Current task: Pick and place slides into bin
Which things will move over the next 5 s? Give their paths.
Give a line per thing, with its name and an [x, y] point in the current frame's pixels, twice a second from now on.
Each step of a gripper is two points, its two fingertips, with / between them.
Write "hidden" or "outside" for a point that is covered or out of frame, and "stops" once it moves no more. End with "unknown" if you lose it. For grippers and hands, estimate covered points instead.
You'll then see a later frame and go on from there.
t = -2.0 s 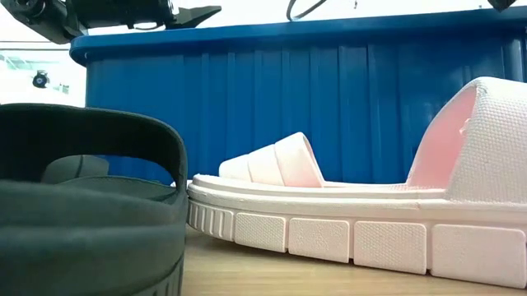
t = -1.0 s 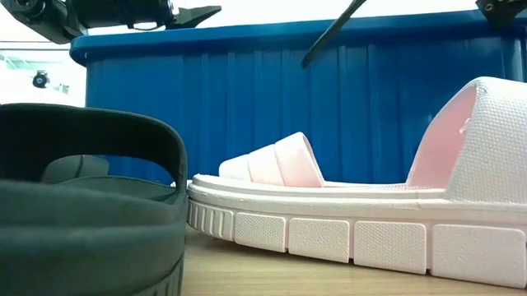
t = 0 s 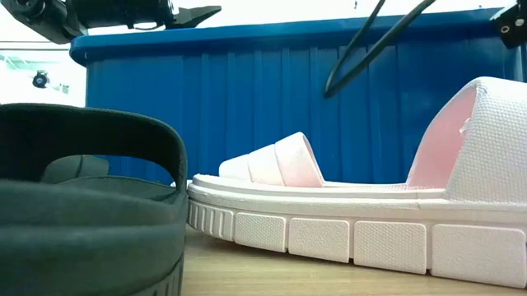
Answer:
black slide sandal: hidden hidden hidden hidden hidden hidden hidden [522, 64] [523, 55] [524, 52] [525, 50]

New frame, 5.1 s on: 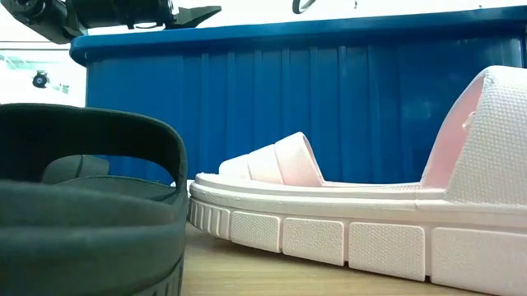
black slide sandal: [525, 49] [520, 47] [506, 43] [464, 34] [386, 21] [346, 15] [331, 14] [283, 37] [188, 97] [169, 105] [169, 105]
left gripper: [221, 9]/[219, 7] [221, 10]/[219, 7] [221, 11]/[219, 8] [221, 11]/[219, 8] [221, 11]/[219, 8] [220, 7]/[218, 4] [211, 1]/[208, 1] outside outside outside outside

